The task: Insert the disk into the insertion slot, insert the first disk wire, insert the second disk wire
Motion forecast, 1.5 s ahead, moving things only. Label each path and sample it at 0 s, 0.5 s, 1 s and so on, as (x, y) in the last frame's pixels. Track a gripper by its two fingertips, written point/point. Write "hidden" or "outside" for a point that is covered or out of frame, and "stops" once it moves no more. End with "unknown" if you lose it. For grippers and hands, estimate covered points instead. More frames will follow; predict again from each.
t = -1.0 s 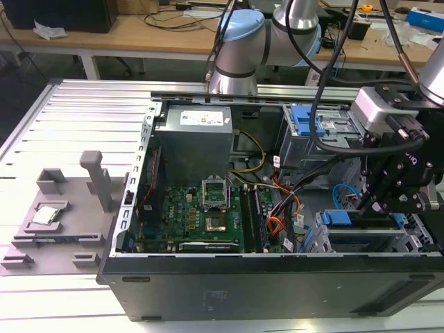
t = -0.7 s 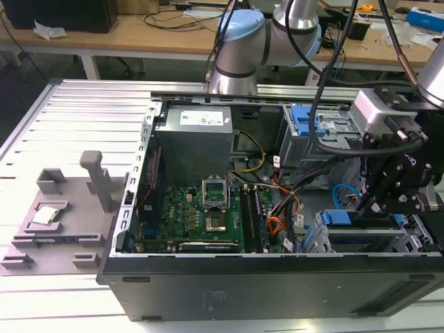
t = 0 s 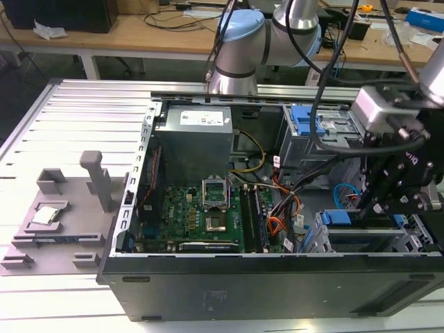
gripper: (367, 201)/(371, 208) (373, 191)/(378, 198) (382, 186)/(382, 187) (382, 185)/(383, 185)

